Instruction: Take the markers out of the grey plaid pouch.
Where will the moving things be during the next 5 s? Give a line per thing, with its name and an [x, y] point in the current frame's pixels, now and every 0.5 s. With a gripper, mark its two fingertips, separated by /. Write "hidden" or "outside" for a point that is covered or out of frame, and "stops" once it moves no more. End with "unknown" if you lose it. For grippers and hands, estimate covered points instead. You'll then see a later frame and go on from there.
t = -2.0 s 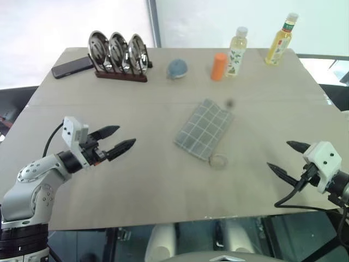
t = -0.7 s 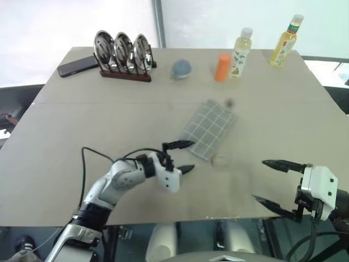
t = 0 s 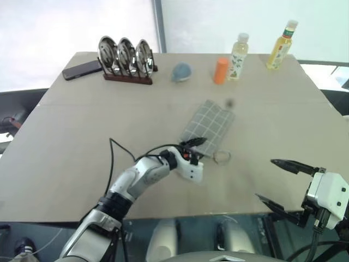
grey plaid pouch: [207, 129] [202, 121] [217, 122] [219, 129] [221, 135] [219, 135] [218, 135] [224, 136] [230, 143] [228, 145] [225, 148]
left gripper: [207, 139]/[204, 155] [201, 135]/[199, 141] [198, 124]/[200, 127] [196, 132]/[198, 135] [195, 138]/[196, 140] [197, 139]/[199, 141] [201, 142]/[203, 144] [203, 147]/[205, 150] [202, 158]/[204, 160] [198, 157]/[199, 160] [197, 152]/[199, 154]
right gripper: [270, 160]/[255, 194] [263, 153]/[248, 184] [242, 124]/[224, 145] [244, 118]/[234, 129] [250, 106]/[251, 109] [233, 118]/[233, 120] [214, 129]/[213, 132] [259, 116]/[258, 118] [284, 122]/[282, 125] [270, 144]/[264, 151] [249, 146]/[246, 150]

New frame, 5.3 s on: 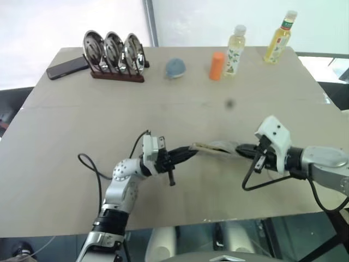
grey plaid pouch: [224, 150] [224, 149] [224, 150] [223, 152] [220, 156] [217, 161] [214, 165] [214, 163] [214, 159] [214, 156] [212, 153]
left gripper: [197, 148]/[198, 151] [196, 148]/[198, 151] [196, 149]/[198, 152] [195, 155]/[197, 157] [194, 158]/[195, 161] [193, 161]/[194, 163] [192, 164]/[193, 166] [192, 166]/[193, 169] [192, 169]/[194, 171] [193, 171]/[194, 174] [193, 161]/[195, 164]
right gripper: [236, 147]/[236, 150] [235, 142]/[234, 145] [226, 145]/[225, 148] [225, 146]/[224, 149] [221, 150]/[221, 154] [217, 156]/[217, 159] [213, 161]/[213, 165] [213, 158]/[212, 165] [213, 153]/[211, 164] [214, 148]/[210, 163] [214, 154]/[212, 161]

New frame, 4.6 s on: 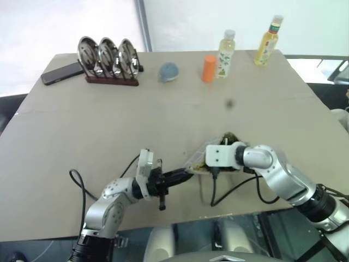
grey plaid pouch: [213, 154] [212, 153] [224, 145] [225, 131] [218, 113] [211, 104] [212, 124] [214, 133] [208, 136] [204, 136] [204, 136]
red and black marker: hidden [224, 160] [232, 144] [230, 107] [269, 94] [286, 135] [275, 141] [261, 145] [259, 142] [259, 140] [263, 140]
left gripper: [193, 172]/[194, 175] [193, 159]/[195, 161] [199, 140]/[201, 142] [200, 130]/[202, 132] [192, 114]/[194, 116] [189, 110]/[191, 112] [187, 128]/[189, 130] [190, 136]/[192, 139] [186, 141]/[187, 143] [182, 143]/[184, 145] [181, 143]/[183, 146]
right gripper: [212, 148]/[208, 162] [214, 155]/[213, 161] [222, 136]/[219, 143] [220, 97]/[214, 102] [260, 85]/[254, 88] [278, 129]/[274, 132] [281, 120]/[272, 128] [234, 113]/[230, 121] [213, 129]/[211, 135] [199, 136]/[198, 143] [195, 136]/[194, 142]

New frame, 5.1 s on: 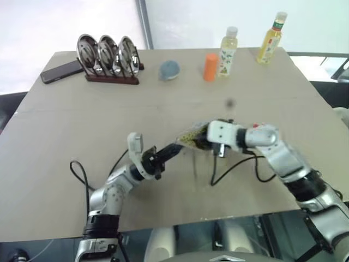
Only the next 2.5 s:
grey plaid pouch: [204, 135] [206, 121] [192, 115] [188, 116] [160, 117] [119, 124]
green highlighter marker: hidden [230, 137] [269, 124] [279, 124] [270, 128] [272, 129]
left gripper: [181, 144]/[183, 146] [179, 135]/[182, 138] [173, 127]/[176, 129] [171, 130]/[173, 133] [139, 130]/[141, 133] [116, 147]/[119, 153]
right gripper: [195, 136]/[194, 142] [233, 134]/[231, 141] [269, 122]/[267, 127] [277, 121]/[272, 127] [255, 119]/[243, 133] [227, 132]/[218, 151]

